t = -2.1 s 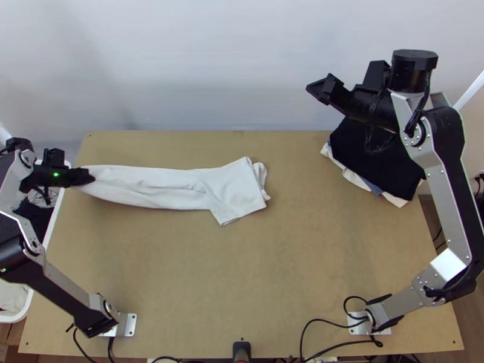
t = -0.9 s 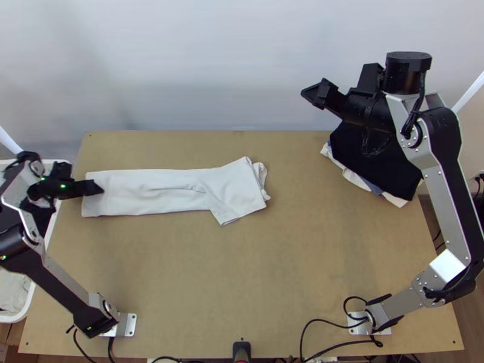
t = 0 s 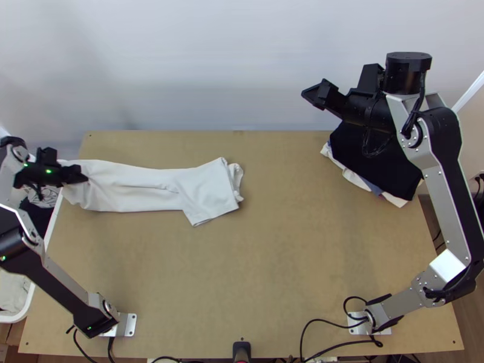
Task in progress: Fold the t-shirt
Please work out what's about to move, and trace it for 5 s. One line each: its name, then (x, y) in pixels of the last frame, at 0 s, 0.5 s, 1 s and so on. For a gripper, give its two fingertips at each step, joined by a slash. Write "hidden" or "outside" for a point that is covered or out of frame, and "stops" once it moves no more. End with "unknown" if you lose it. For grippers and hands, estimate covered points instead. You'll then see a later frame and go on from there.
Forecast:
white t-shirt: (160, 190) (180, 185) (195, 188) (204, 189) (204, 189) (204, 189) (204, 189) (203, 189) (200, 190) (254, 153) (335, 104)
robot's left gripper: (90, 176)/(90, 176) (155, 166)/(155, 166) (202, 174)/(202, 174) (239, 164)/(239, 164) (180, 144)/(180, 144) (163, 143)/(163, 143) (149, 141)/(149, 141) (137, 142)/(137, 142) (130, 144)/(130, 144) stops
robot's right gripper: (313, 95)/(313, 95) (316, 95)/(316, 95) (320, 94)/(320, 94) (301, 126)/(301, 126) (257, 165)/(257, 165) (243, 177)/(243, 177) (244, 180)/(244, 180) (224, 180)/(224, 180) (215, 180)/(215, 180) (255, 119)/(255, 119) (343, 80)/(343, 80)

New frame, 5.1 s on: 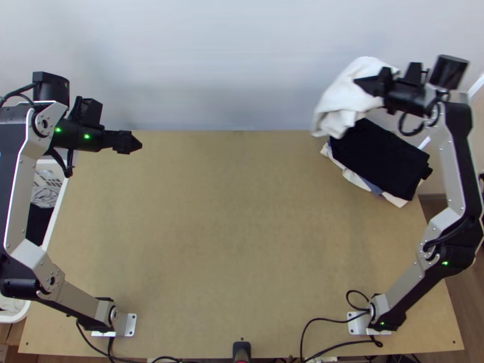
white t-shirt: (352, 95) (366, 109) (381, 123) (388, 142) (390, 144) (390, 146) (388, 149) stops
robot's left gripper: (133, 144)/(133, 144) (137, 144)/(137, 144) (143, 145)/(143, 145) (148, 147)/(148, 147) (142, 144)/(142, 144) (136, 145)/(136, 145) (133, 145)/(133, 145) (123, 143)/(123, 143) (117, 143)/(117, 143) (82, 105)/(82, 105) outside
robot's right gripper: (355, 79)/(355, 79) (385, 82)/(385, 82) (405, 110)/(405, 110) (426, 163)/(426, 163) (457, 109)/(457, 109) (410, 142)/(410, 142) (420, 132)/(420, 132) (385, 89)/(385, 89) (372, 108)/(372, 108) (426, 79)/(426, 79) outside

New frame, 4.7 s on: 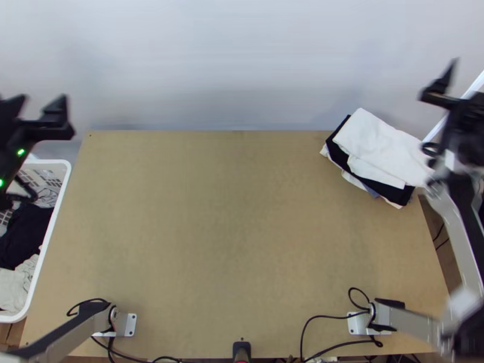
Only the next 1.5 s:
robot's left gripper: (42, 90)/(42, 90) outside (50, 218)/(50, 218) (96, 217)/(96, 217)
robot's right gripper: outside outside (401, 202)/(401, 202) (377, 216)/(377, 216)

